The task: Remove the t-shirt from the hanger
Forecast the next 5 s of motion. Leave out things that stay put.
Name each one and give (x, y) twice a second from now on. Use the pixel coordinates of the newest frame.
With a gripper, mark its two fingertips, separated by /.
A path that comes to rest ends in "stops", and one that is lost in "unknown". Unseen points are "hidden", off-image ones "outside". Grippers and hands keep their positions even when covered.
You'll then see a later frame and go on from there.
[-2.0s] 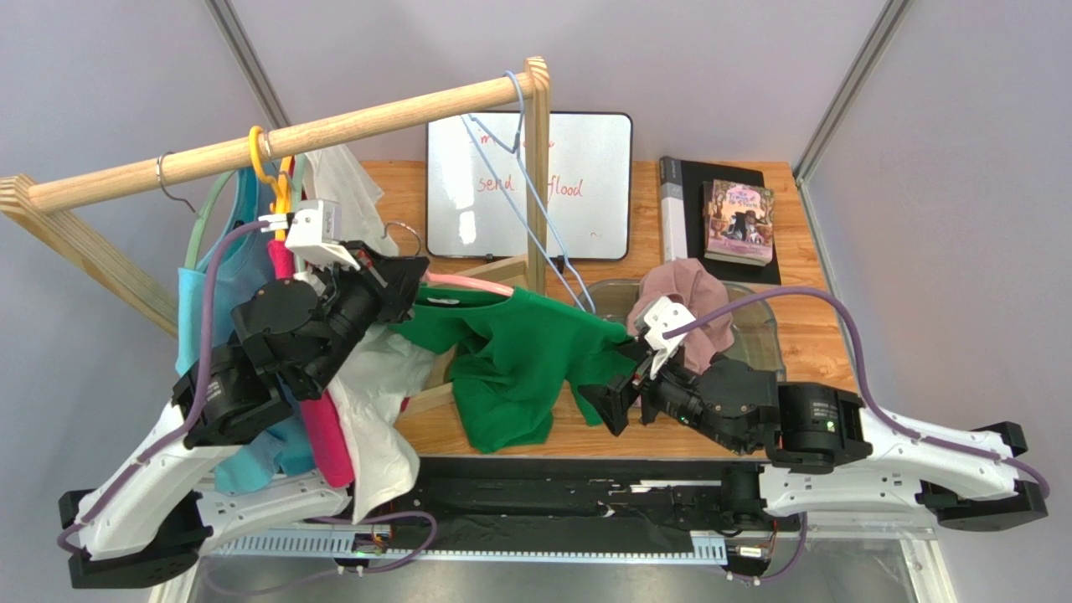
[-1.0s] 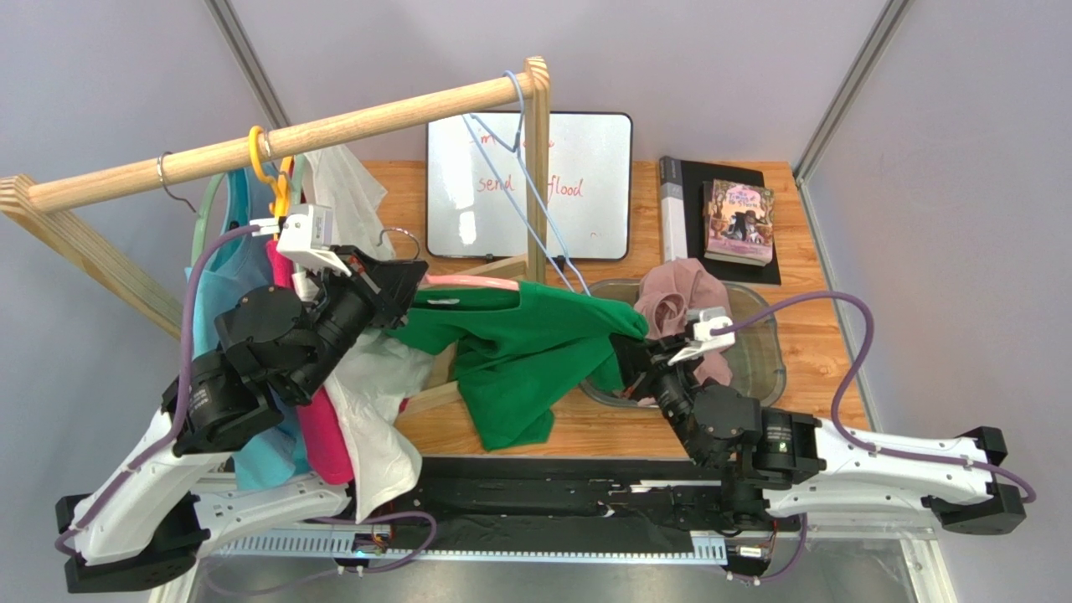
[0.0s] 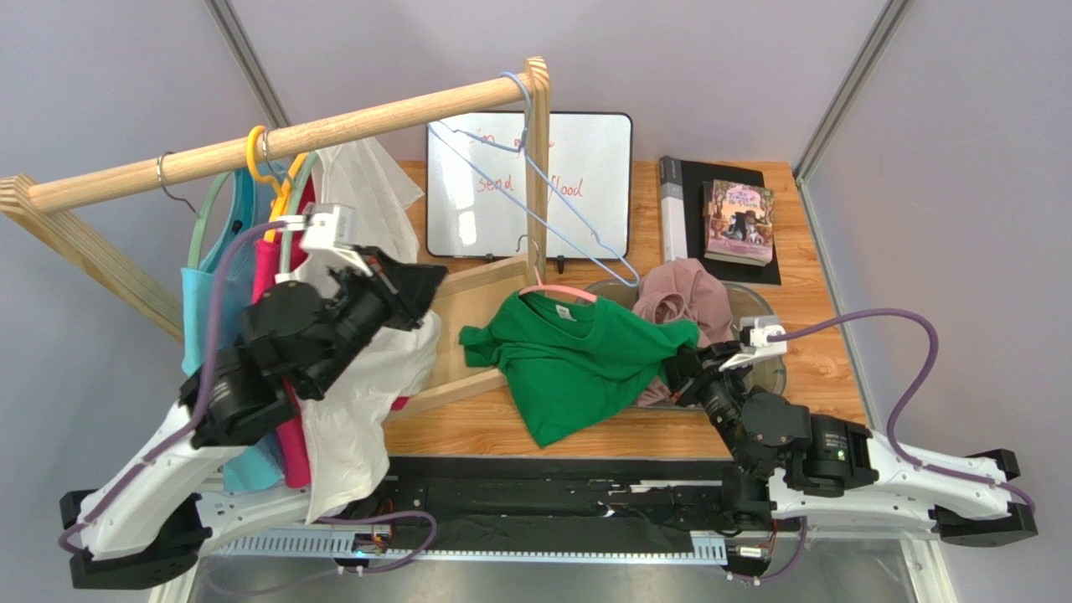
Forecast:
green t-shirt: (574, 357) (569, 361) (568, 364) (568, 365) (565, 366) (556, 365) (528, 349) (519, 363) (522, 373) (528, 380) (535, 380)
pink hanger: (558, 301) (551, 303) (547, 305) (546, 305) (543, 306) (535, 305) (502, 292) (498, 311) (513, 323) (518, 319) (523, 311)
robot's left gripper: (444, 267)/(444, 267) (497, 316)/(517, 312) (540, 323)/(554, 304) (555, 314)/(558, 306) (544, 308)/(549, 285) (558, 294)/(559, 294) (518, 281)/(518, 281) (515, 307)/(515, 307) (534, 326)/(534, 326) (548, 329)/(548, 329) (549, 332)/(549, 331)
robot's right gripper: (662, 343)/(662, 343) (632, 353)/(632, 353) (621, 367)/(621, 367) (623, 377)/(623, 377) (620, 385)/(620, 385) (609, 396)/(609, 396) (602, 425)/(620, 396) (557, 433)/(585, 395) (538, 415)/(570, 374) (527, 392)/(547, 371) (549, 371)/(550, 370)

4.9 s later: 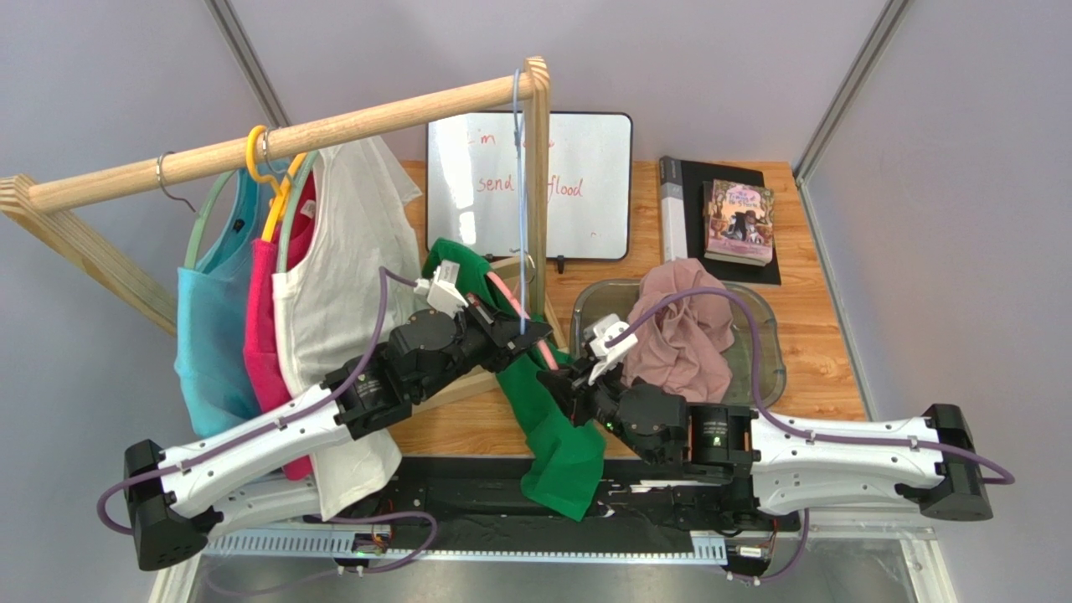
green t-shirt: (531, 384) (549, 370) (560, 381) (569, 398) (568, 401) (565, 408) (547, 402) (533, 395) stops
pink hanger: (516, 315) (545, 299) (561, 314) (564, 331) (563, 334) (548, 348) (512, 348) (492, 342) stops
red t-shirt: (278, 328) (268, 328) (276, 328) (288, 328) (287, 328) (283, 328) (275, 328) (278, 330) (292, 332) (298, 332) (304, 332)
robot's left gripper: (548, 328)/(548, 328) (515, 352)/(520, 350) (498, 332)/(514, 332) (520, 322)/(540, 323) (524, 311)/(538, 311) (515, 316)/(515, 316) (496, 343)/(496, 343) (449, 330)/(464, 333) (466, 299)/(473, 301) (461, 304)/(469, 307) (476, 306)/(476, 306)
robot's right gripper: (546, 369)/(547, 368) (579, 358)/(581, 357) (598, 376)/(599, 375) (599, 393)/(600, 392) (597, 397)/(598, 396) (580, 407)/(581, 406) (530, 384)/(531, 383) stops

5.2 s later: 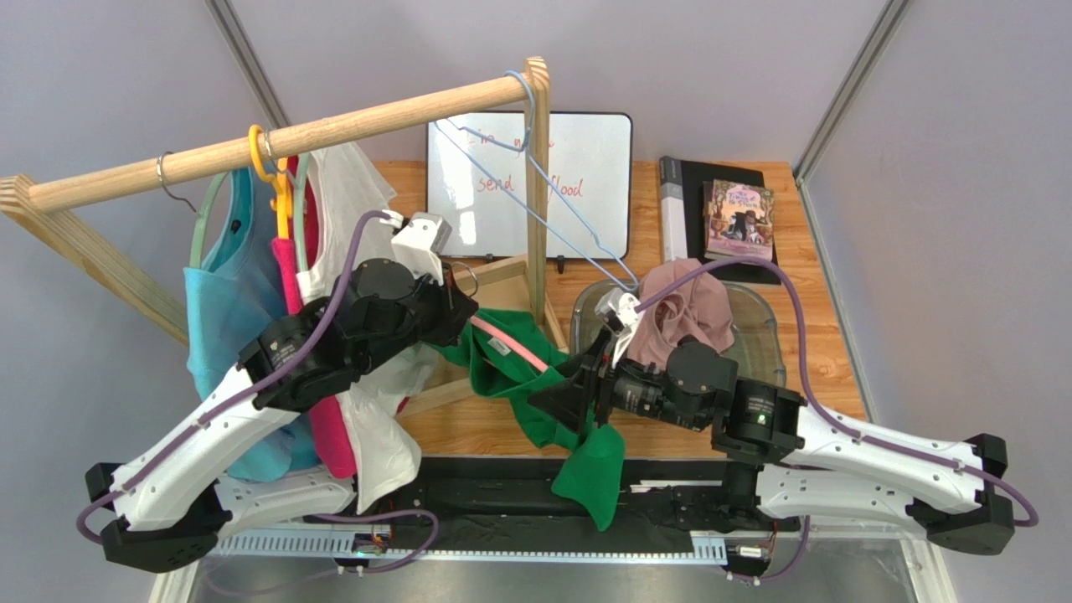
green t-shirt: (538, 400) (543, 381) (546, 376) (541, 368) (506, 360) (518, 372) (520, 374) (522, 354) (530, 370) (522, 367) (518, 367)
pink hanger: (492, 337) (482, 316) (467, 311) (442, 315) (485, 307) (509, 327) (514, 335) (542, 325) (541, 326) (547, 328) (557, 328)
red t-shirt: (308, 332) (308, 332) (296, 331) (272, 328) (284, 332) (310, 332) (310, 332) (298, 332) (315, 316) (323, 322) (314, 322)
robot's left gripper: (473, 304)/(473, 304) (459, 281)/(459, 281) (421, 271)/(421, 271) (380, 278)/(380, 278) (431, 261)/(431, 261) (466, 277)/(466, 277) (482, 290)/(482, 290) (456, 297)/(475, 303) (488, 314)/(515, 322) (468, 297)/(468, 297) (451, 302)/(451, 302)
robot's right gripper: (528, 397)/(543, 375) (580, 411)/(597, 388) (613, 390)/(613, 390) (638, 373)/(638, 373) (566, 382)/(598, 358) (608, 403)/(632, 361) (561, 388)/(569, 378) (603, 383)/(605, 381) (593, 386)/(595, 384) (611, 390)/(612, 388) (638, 391)/(639, 389)

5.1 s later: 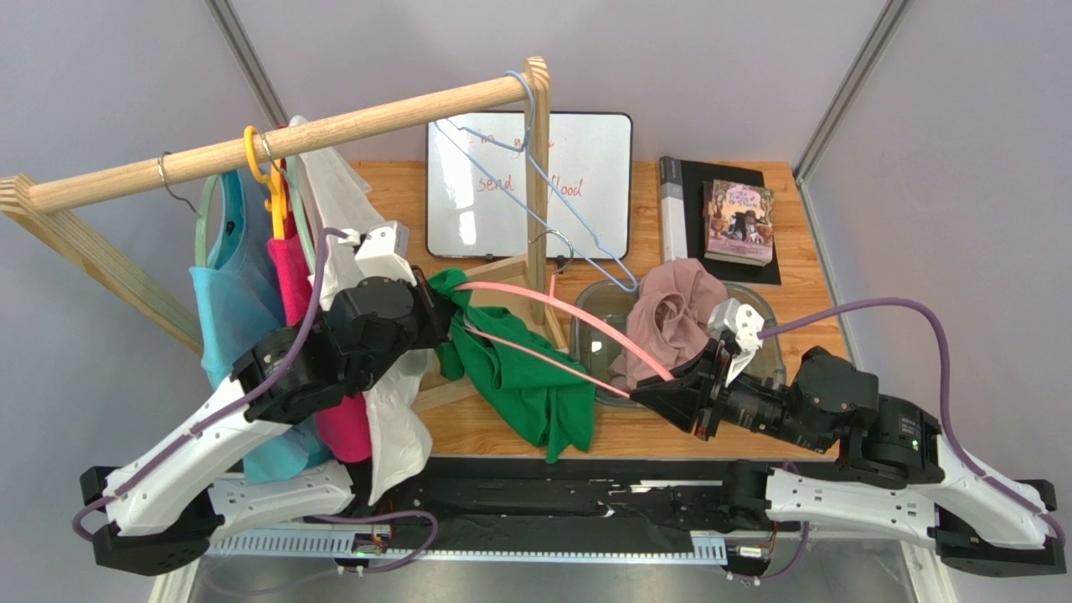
green t-shirt: (518, 367) (506, 369) (507, 385) (507, 385) (507, 385) (507, 385) (507, 385) (507, 385) (507, 385) (529, 375) (635, 339)
pink hanger: (558, 328) (580, 327) (549, 285) (489, 190) (509, 178) (532, 190) (540, 201) stops
red t-shirt: (313, 322) (284, 323) (282, 323) (285, 323) (288, 323) (288, 323) (294, 320) (306, 315) stops
turquoise t-shirt: (253, 338) (225, 338) (214, 338) (224, 338) (231, 338) (231, 338) (235, 338) stops
robot's left gripper: (449, 302)/(449, 302) (392, 304)/(402, 303) (418, 313)/(440, 313) (420, 328)/(439, 330) (432, 334)/(450, 336) (434, 334)/(452, 336) (444, 334)/(462, 337) (459, 348)/(477, 350) stops
robot's right gripper: (637, 390)/(638, 388) (670, 400)/(671, 397) (634, 352)/(636, 349) (542, 266)/(544, 264) (562, 250)/(565, 249) (584, 297)/(628, 272) (580, 401)/(618, 376) (521, 419)/(557, 388) (548, 403)/(551, 401) (605, 350)/(605, 350) (753, 264)/(753, 264)

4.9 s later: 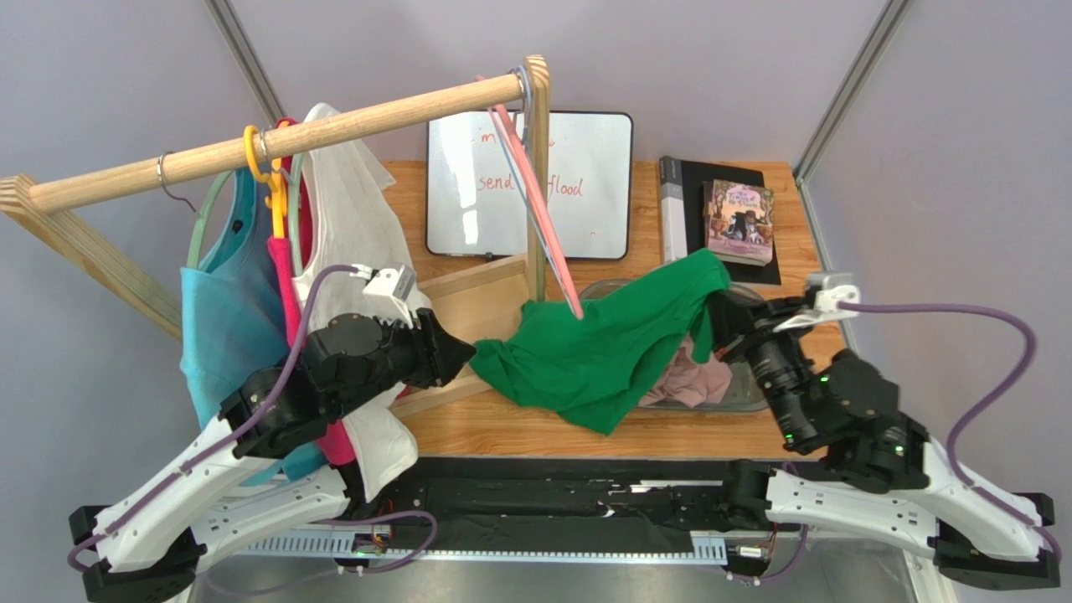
green t-shirt: (606, 347) (731, 314) (684, 280) (660, 305) (634, 334) stops
white printed t-shirt: (358, 305) (358, 305) (358, 305) (358, 305) (358, 305) (370, 310) (373, 308) (369, 314) (390, 308) (450, 268) (454, 283)
pale green hanger: (297, 209) (297, 209) (297, 209) (297, 209) (297, 209) (300, 209) (301, 208) (308, 206) (354, 194) (417, 180) (427, 181)
red t-shirt: (303, 315) (303, 315) (303, 315) (299, 316) (301, 317) (317, 327) (326, 327) (302, 321) (317, 320) (351, 325) (354, 324)
turquoise t-shirt: (241, 338) (241, 338) (241, 338) (239, 338) (239, 338) (253, 342) (261, 345) (247, 345) (248, 343) (266, 343) (272, 341)
robot's left gripper: (456, 345)/(473, 348) (456, 343)/(473, 346) (456, 344)/(473, 346) (451, 344)/(468, 347) (462, 345)/(479, 348) (428, 285)/(445, 293) (310, 258)/(334, 258) (300, 265)/(324, 262) (366, 244)/(369, 244) (424, 238)/(427, 238) (456, 250)/(467, 252)
robot's right gripper: (711, 288)/(711, 288) (831, 193)/(831, 193) (752, 148)/(752, 148) (736, 187)/(736, 187) (636, 354)/(636, 354) (624, 339)/(663, 343) (609, 394)/(649, 383) (584, 431)/(623, 409) (556, 432)/(593, 398) (462, 382)/(510, 331) (432, 353)/(480, 298)

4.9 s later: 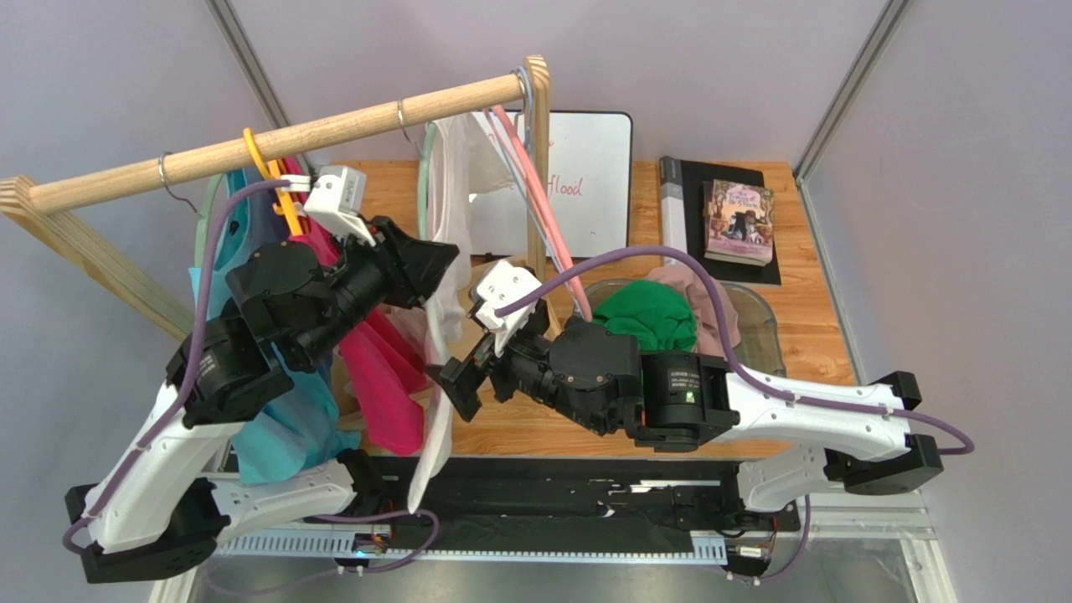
white printed t-shirt: (452, 281) (462, 293) (444, 278) (471, 285) (488, 304) (497, 345) (464, 325) (446, 324) (450, 330) (472, 343) (463, 339)
pale green hanger: (425, 181) (437, 184) (418, 183) (433, 181) (469, 219) (467, 272) (444, 255) (438, 266) (440, 266) (427, 280) (443, 283)
red t-shirt: (355, 325) (348, 318) (339, 312) (331, 310) (338, 310) (337, 310) (332, 310) (316, 316) (315, 317) (292, 325) (294, 325)
turquoise t-shirt: (273, 342) (268, 340) (265, 342) (247, 342) (240, 342) stops
robot's left gripper: (447, 247)/(457, 249) (480, 266)/(493, 273) (381, 280)/(392, 284) (367, 273)/(378, 275) (397, 267)/(414, 270) (476, 279)/(497, 272) (486, 252)/(486, 252) (464, 269)/(464, 269) (469, 265)/(469, 265) (443, 263)/(443, 263) (448, 258)/(448, 258)
robot's right gripper: (429, 362)/(477, 305) (454, 311)/(484, 283) (481, 275)/(485, 273) (500, 268)/(503, 265) (550, 314)/(552, 311) (542, 348)/(545, 345) (542, 373)/(550, 361) (535, 416)/(559, 382) (534, 396)/(534, 396) (612, 402)/(612, 402) (579, 421)/(579, 421)

